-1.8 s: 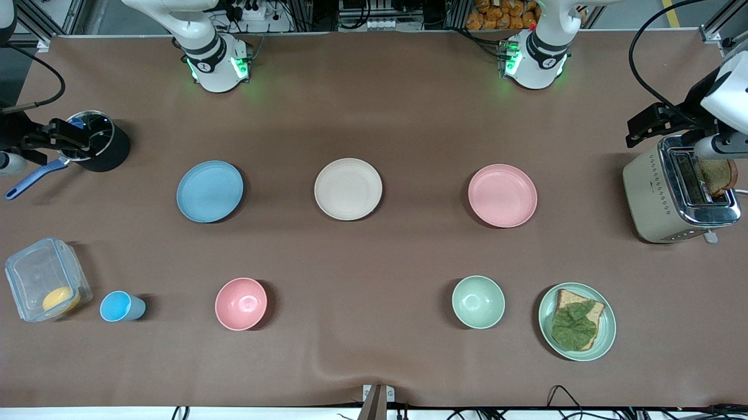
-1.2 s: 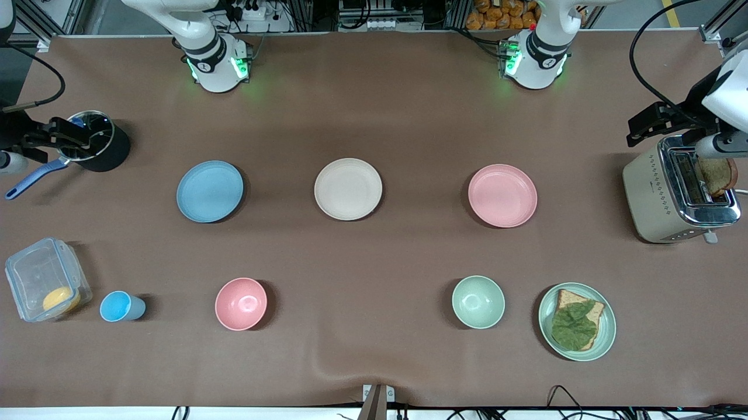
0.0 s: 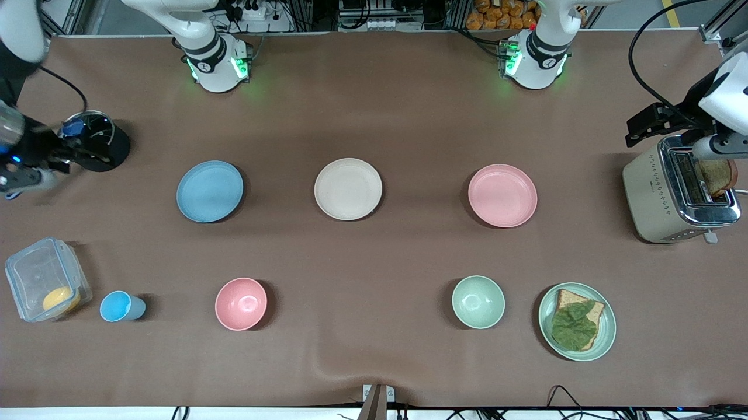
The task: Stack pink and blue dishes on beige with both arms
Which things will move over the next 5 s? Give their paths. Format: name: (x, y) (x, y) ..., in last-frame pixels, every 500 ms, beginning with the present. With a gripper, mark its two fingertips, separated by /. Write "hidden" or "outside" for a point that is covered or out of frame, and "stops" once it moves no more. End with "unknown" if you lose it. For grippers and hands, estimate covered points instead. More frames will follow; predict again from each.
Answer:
blue plate: (210, 191) (210, 191) (210, 191) (210, 191) (210, 191) (212, 192) (213, 194) (216, 197) (248, 194) (308, 185) (344, 181)
robot's left gripper: (629, 143)/(680, 141) (616, 148)/(664, 146) (574, 163)/(615, 163) (552, 173)/(589, 173) (533, 184)/(565, 184) (524, 192)/(553, 192) (524, 195)/(549, 194) (527, 195)/(543, 194) (530, 195)/(539, 194) (532, 195)/(534, 195) (532, 198)/(534, 198)
robot's right gripper: (70, 169)/(112, 163) (116, 192)/(151, 187) (148, 199)/(178, 196) (162, 196)/(190, 194) (177, 194)/(193, 193) (182, 195)/(187, 194) (182, 196)/(184, 196) (182, 198)/(183, 198) (201, 196)/(202, 195) (271, 186)/(273, 186) (317, 179)/(319, 179)

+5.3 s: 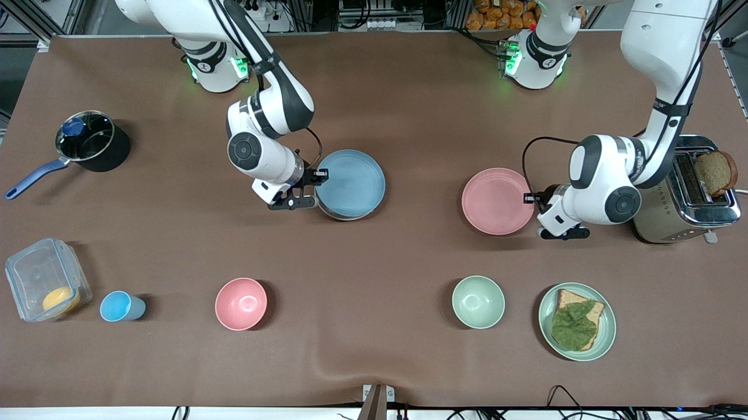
pink plate: (498, 201) (489, 197) (482, 193) (446, 185) (400, 175) (366, 172) (350, 173) (346, 175) (346, 177) stops
robot's left gripper: (530, 198)/(532, 198) (524, 194)/(526, 193) (519, 188)/(520, 188) (483, 177)/(484, 177) (433, 165)/(435, 165) (395, 160)/(396, 160) (381, 161)/(382, 161) (375, 163)/(377, 163) (375, 166)/(376, 166) (375, 169)/(376, 168) (366, 177)/(382, 172)
robot's right gripper: (317, 182)/(319, 182) (309, 183)/(326, 181) (280, 198)/(310, 196) (191, 198)/(229, 197) (114, 186)/(156, 192) (77, 180)/(118, 186) (50, 179)/(89, 188) (34, 170)/(77, 173) stops

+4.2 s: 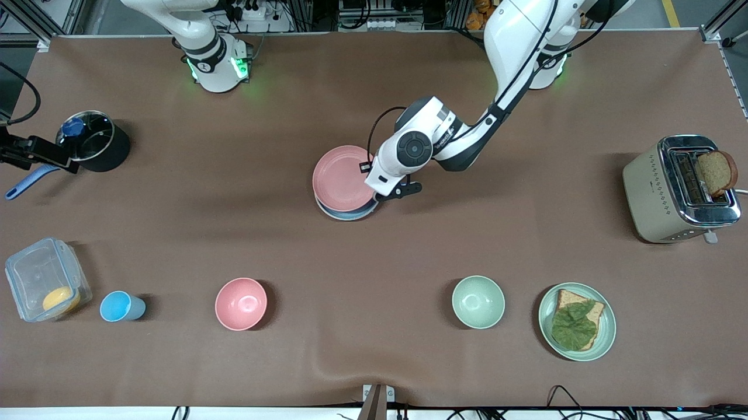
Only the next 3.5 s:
robot's left gripper: (375, 167)/(376, 166) (373, 172)/(378, 171) (364, 178)/(390, 171) (403, 172)/(438, 162) (475, 159)/(516, 148) (572, 153)/(619, 149) (620, 145)/(668, 143) (620, 144)/(668, 142)

